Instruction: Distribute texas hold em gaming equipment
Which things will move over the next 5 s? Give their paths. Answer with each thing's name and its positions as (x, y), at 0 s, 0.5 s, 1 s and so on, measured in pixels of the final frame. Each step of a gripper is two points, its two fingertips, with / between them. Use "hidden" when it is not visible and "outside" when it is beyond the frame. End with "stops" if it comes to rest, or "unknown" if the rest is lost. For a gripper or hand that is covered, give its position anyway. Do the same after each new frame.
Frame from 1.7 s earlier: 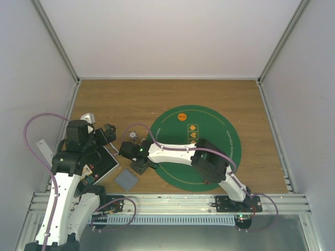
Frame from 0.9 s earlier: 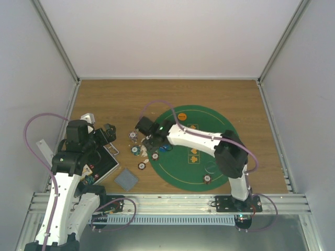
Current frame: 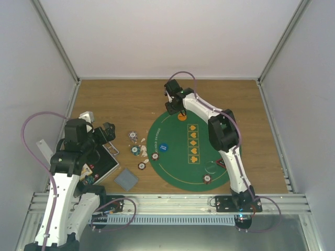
robot's right gripper: (170, 110)/(177, 107) (171, 114)/(177, 111) (169, 112)/(178, 107) (162, 111)/(176, 105) (133, 149)/(147, 138) (129, 155)/(141, 145) (131, 153)/(140, 146) (132, 152)/(139, 146) (132, 152)/(139, 146) (132, 152)/(138, 147) (131, 149)/(137, 144)

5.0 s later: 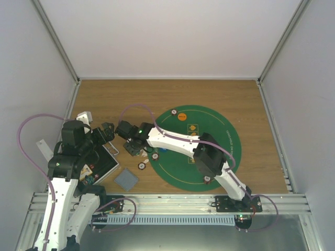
robot's right gripper: (131, 149)/(137, 144) (151, 154)/(158, 149) (191, 175)/(198, 172) (201, 167)/(209, 167) (209, 171)/(218, 173) (211, 171)/(219, 175) (212, 172)/(220, 177) (213, 173)/(221, 178) (213, 174)/(222, 180) (211, 162)/(222, 169) (167, 135)/(183, 135)

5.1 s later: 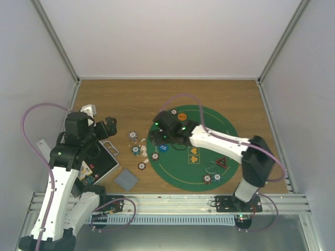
robot's right gripper: (151, 139)/(166, 135) (133, 153)/(147, 144) (127, 153)/(138, 143) (131, 153)/(138, 146) (132, 153)/(139, 146) (132, 153)/(138, 147) (132, 153)/(139, 147) (132, 153)/(138, 148) (134, 148)/(141, 143) (148, 141)/(155, 137) (146, 146)/(153, 142)

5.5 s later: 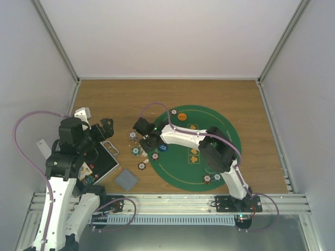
robot's right gripper: (145, 147)/(152, 143) (147, 148)/(153, 144) (144, 148)/(154, 142) (134, 150)/(146, 140) (129, 158)/(141, 147) (132, 157)/(143, 147) (133, 156)/(142, 148) (134, 155)/(141, 149) (134, 155)/(140, 150) (131, 152)/(137, 147) (138, 152)/(144, 146)

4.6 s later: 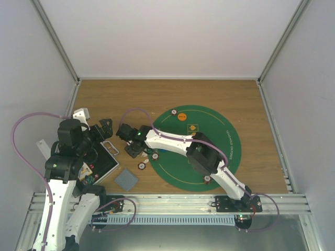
robot's right gripper: (132, 152)/(137, 147) (143, 147)/(149, 142) (183, 115)/(190, 113) (184, 105)/(190, 104) (180, 107)/(187, 106) (180, 111)/(186, 109) (179, 110)/(187, 108) (173, 103)/(187, 99) (131, 134)/(143, 124) (129, 140)/(141, 130) (128, 139)/(138, 131)

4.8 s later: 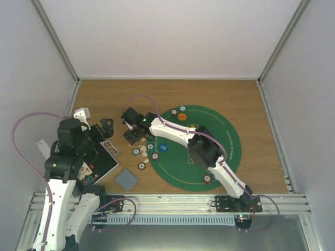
robot's right gripper: (128, 139)/(139, 131) (130, 140)/(138, 133) (129, 138)/(136, 131) (129, 137)/(135, 132) (128, 137)/(134, 132) (128, 136)/(134, 131) (154, 148)/(161, 144) (183, 170)/(191, 166) (189, 180)/(196, 177) (191, 184)/(199, 181) (194, 183)/(201, 180)

